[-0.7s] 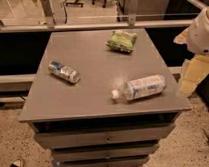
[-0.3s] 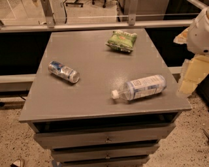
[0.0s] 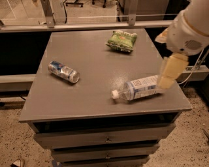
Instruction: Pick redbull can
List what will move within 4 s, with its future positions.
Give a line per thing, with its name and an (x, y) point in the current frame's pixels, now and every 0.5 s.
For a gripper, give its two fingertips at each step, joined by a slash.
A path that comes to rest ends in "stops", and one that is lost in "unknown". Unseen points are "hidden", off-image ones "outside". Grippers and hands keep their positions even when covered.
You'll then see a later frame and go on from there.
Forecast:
silver and blue Red Bull can: (64, 72) (64, 72) (64, 72) (64, 72) (64, 72) (64, 72) (64, 73) (63, 68) (61, 57)
robot gripper with yellow fingers: (160, 91)/(156, 40) (119, 82)/(121, 38) (87, 80)/(92, 41) (61, 82)/(69, 46) (50, 83)/(59, 51) (47, 81)/(55, 57) (51, 77)/(56, 67) (50, 72)/(54, 61) (44, 58)/(49, 48)

